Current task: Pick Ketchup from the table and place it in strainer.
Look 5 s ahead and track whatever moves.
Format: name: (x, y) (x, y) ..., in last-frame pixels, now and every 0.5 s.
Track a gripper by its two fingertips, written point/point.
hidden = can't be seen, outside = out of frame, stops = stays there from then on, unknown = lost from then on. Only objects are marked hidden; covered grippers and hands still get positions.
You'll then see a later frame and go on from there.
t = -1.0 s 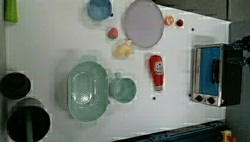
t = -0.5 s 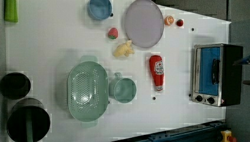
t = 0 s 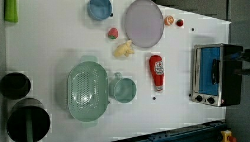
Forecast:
red ketchup bottle: (157, 72) (157, 72) (157, 72) (157, 72) (157, 72) (164, 71) (169, 71) (169, 75) (151, 82) (112, 86) (89, 88)
robot gripper: (225, 58)/(234, 72) (184, 64)/(198, 67) (171, 69)/(185, 70) (162, 71)/(176, 72) (150, 77)/(161, 77) (156, 76)/(168, 77) (161, 77)/(172, 78) (157, 81)/(171, 82) (138, 87)/(153, 90) (102, 90)/(117, 92) (86, 89)/(100, 90)

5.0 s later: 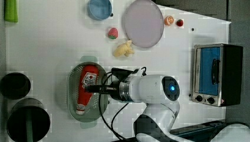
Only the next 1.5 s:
robot gripper: (85, 89)/(99, 90) (122, 72)/(140, 79) (171, 65)/(186, 78) (228, 65)/(236, 85)

